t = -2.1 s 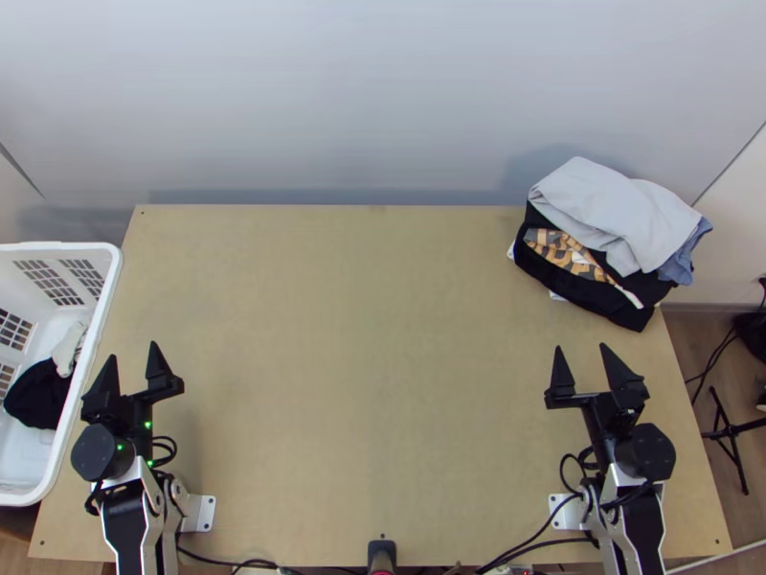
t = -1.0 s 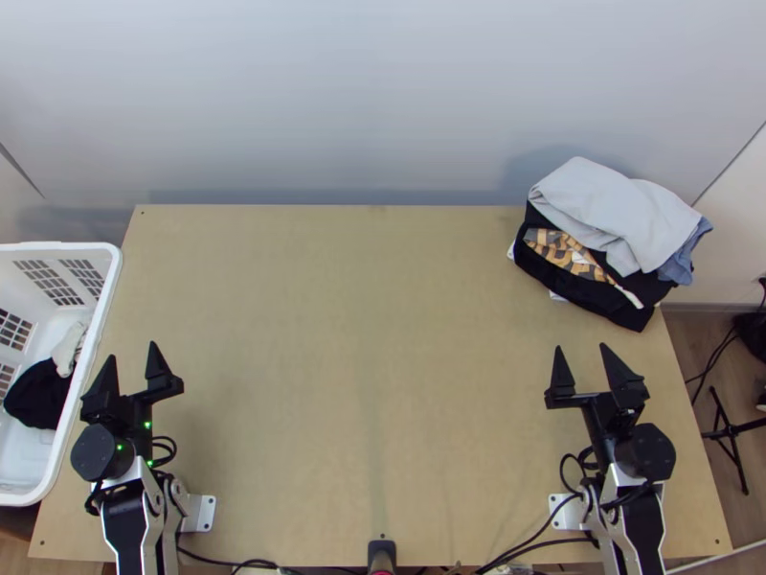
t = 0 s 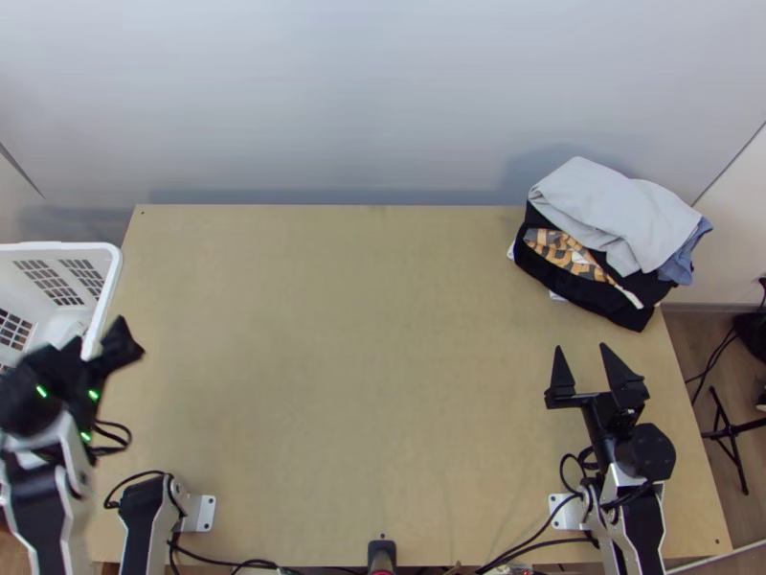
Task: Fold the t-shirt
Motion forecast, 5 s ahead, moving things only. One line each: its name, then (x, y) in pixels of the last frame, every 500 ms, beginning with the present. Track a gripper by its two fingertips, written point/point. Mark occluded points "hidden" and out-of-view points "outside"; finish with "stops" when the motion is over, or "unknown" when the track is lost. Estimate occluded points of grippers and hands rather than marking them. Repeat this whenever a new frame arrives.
off-white t-shirt: (68, 351) (68, 351) (68, 351) (68, 351) (68, 352) (63, 338) (51, 301) (44, 258) (92, 231) (197, 264) (284, 329)
robot's left gripper: (80, 338)/(125, 317) outside/(1, 266) outside (5, 342)/(36, 321) (49, 345)/(80, 333) (64, 348)/(68, 347) outside outside (47, 143)/(49, 142) (258, 239)/(260, 239) (404, 331)/(406, 333)

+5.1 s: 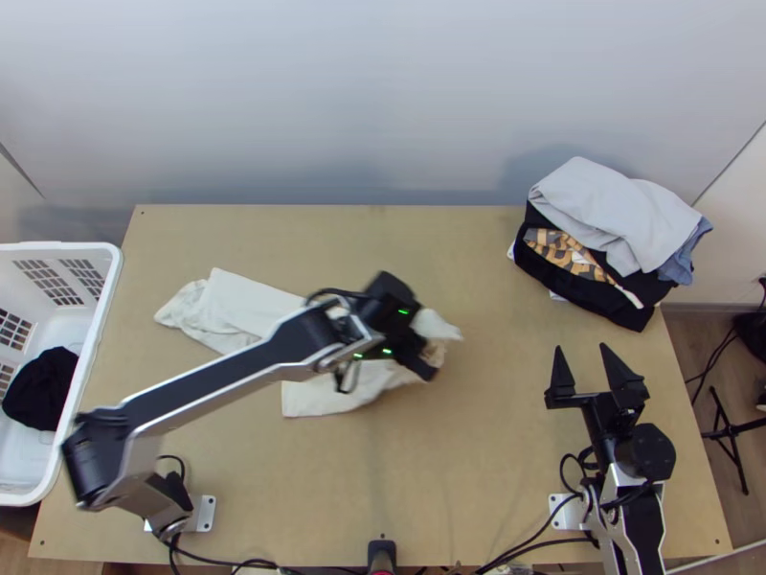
off-white t-shirt: (302, 343) (326, 347) stops
robot's left gripper: (419, 335)/(430, 344) (388, 273)/(427, 297) (226, 269)/(268, 273) (165, 339)/(209, 331) (158, 352)/(201, 342) (173, 345)/(215, 339) (171, 342)/(213, 335) (168, 338)/(209, 331) (168, 333)/(209, 325) stops
robot's right gripper: (553, 347)/(600, 343) (553, 347)/(600, 343) (553, 347)/(600, 343) (553, 347)/(599, 343) (541, 351)/(585, 346) (491, 363)/(533, 334) (431, 418)/(433, 369) (385, 419)/(383, 395) (372, 412)/(371, 397) (373, 398)/(373, 395) (384, 367)/(384, 367)

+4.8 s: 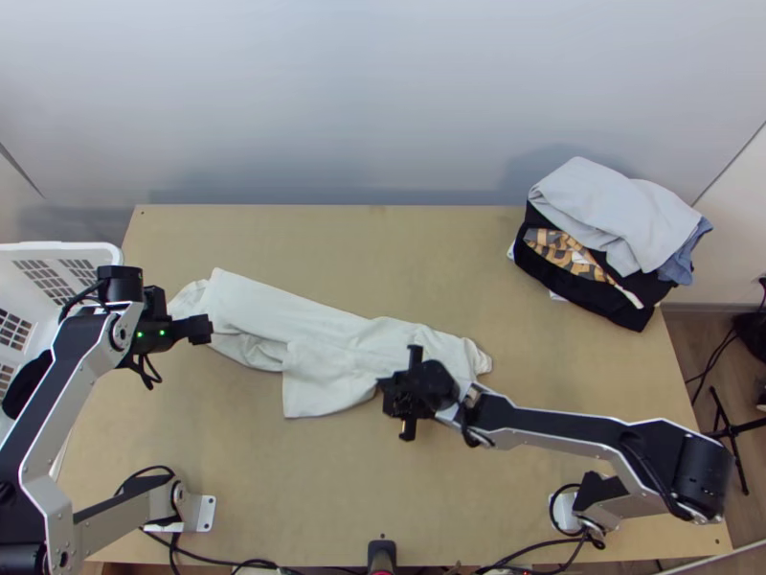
off-white t-shirt: (326, 346) (326, 344) (327, 343) (328, 343) (329, 342) (329, 339) (328, 328) (331, 312) (334, 296) (344, 315) (346, 322)
robot's left gripper: (167, 339)/(208, 332) (169, 321)/(205, 315) (188, 323)/(213, 312) (187, 316)/(211, 306) (202, 324)/(221, 317) (212, 324)/(212, 324) (189, 288)/(189, 288) (200, 270)/(200, 270) (195, 245)/(195, 245) (196, 240)/(196, 240) (198, 238)/(198, 238)
robot's right gripper: (375, 381)/(375, 380) (391, 361)/(391, 361) (395, 359)/(395, 359) (398, 358)/(398, 358) (402, 356)/(402, 356) (411, 341)/(411, 341) (433, 299)/(433, 299) (455, 271)/(456, 271) (463, 244)/(463, 244) (432, 368)/(432, 368) (413, 402)/(440, 393)

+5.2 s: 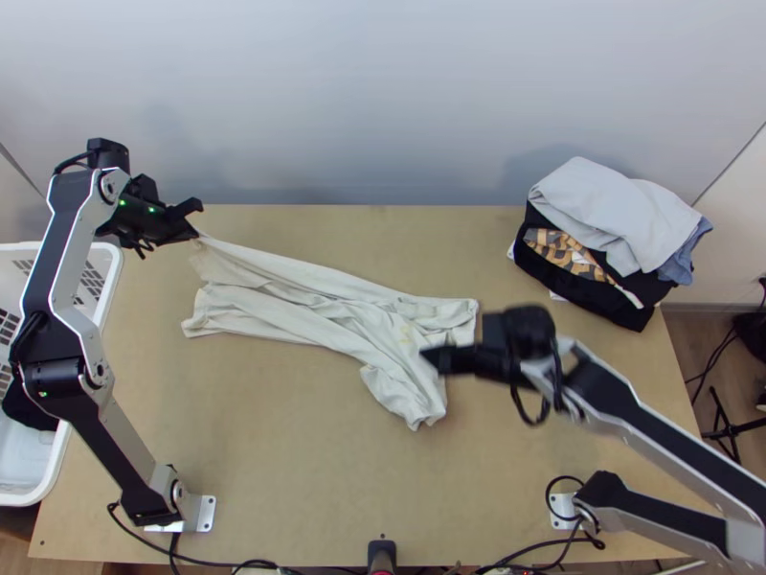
off-white t-shirt: (346, 322) (346, 321) (346, 321) (346, 321) (342, 298) (339, 275) (335, 252) (330, 204) (353, 146) (359, 243) (359, 380)
robot's left gripper: (195, 237)/(195, 237) (194, 233)/(194, 233) (194, 232)/(194, 232) (195, 231)/(195, 231) (195, 231)/(195, 231) (152, 161)/(152, 161) (102, 152)/(102, 152) (71, 117)/(71, 117) outside outside (103, 291)/(103, 291)
robot's right gripper: (416, 351)/(446, 350) (455, 288)/(478, 296) (476, 292)/(490, 298) (474, 303)/(489, 309) (466, 300)/(472, 302) (493, 207)/(493, 207) (529, 180)/(529, 180) (553, 98)/(553, 98) (721, 27)/(721, 27) outside (615, 256)/(615, 256)

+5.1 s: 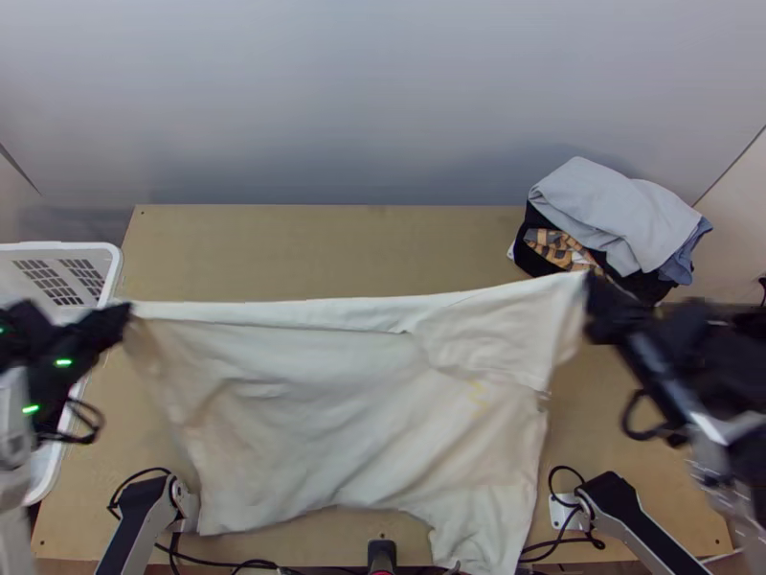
off-white t-shirt: (359, 407) (365, 405) (359, 374) (354, 350) (350, 339) (340, 335) (331, 333) stops
robot's left gripper: (134, 307)/(134, 307) (188, 293)/(188, 293) (206, 264)/(206, 264) (209, 243)/(209, 243) (193, 223)/(222, 209) (152, 223)/(185, 209) (157, 246)/(193, 239) (161, 256)/(199, 256) (156, 260)/(195, 265) (162, 262)/(200, 268) (161, 269)/(199, 273)
robot's right gripper: (578, 270)/(578, 270) (516, 264)/(516, 264) (498, 236)/(498, 236) (494, 206)/(494, 207) (482, 200)/(512, 219) (497, 321)/(535, 348) (497, 349)/(535, 376) (469, 389)/(495, 401) (463, 395)/(489, 404) (461, 392)/(485, 399) (469, 392)/(471, 392)

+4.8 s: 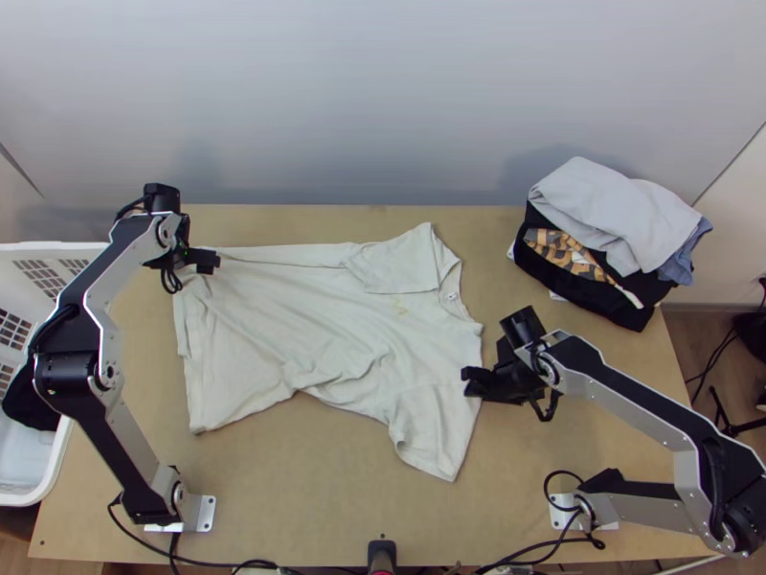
off-white t-shirt: (332, 334) (332, 334) (330, 334) (328, 334) (328, 334) (328, 334) (329, 331) (332, 318) (319, 244) (353, 159) (401, 228)
robot's left gripper: (161, 262)/(200, 267) (150, 280)/(189, 281) (120, 276)/(159, 275) (157, 349)/(196, 350) (171, 425)/(208, 433) (181, 430)/(210, 440) (203, 430)/(210, 432) (199, 361)/(199, 361) (142, 203)/(142, 203) (8, 92)/(8, 92) outside
robot's right gripper: (462, 394)/(481, 398) (470, 387)/(470, 387) (470, 382)/(470, 382) (471, 385)/(471, 385) (471, 384)/(471, 384) (471, 386)/(471, 386) (472, 387)/(472, 387) (478, 336)/(478, 336) (510, 180)/(510, 180) (675, 9)/(675, 9) outside

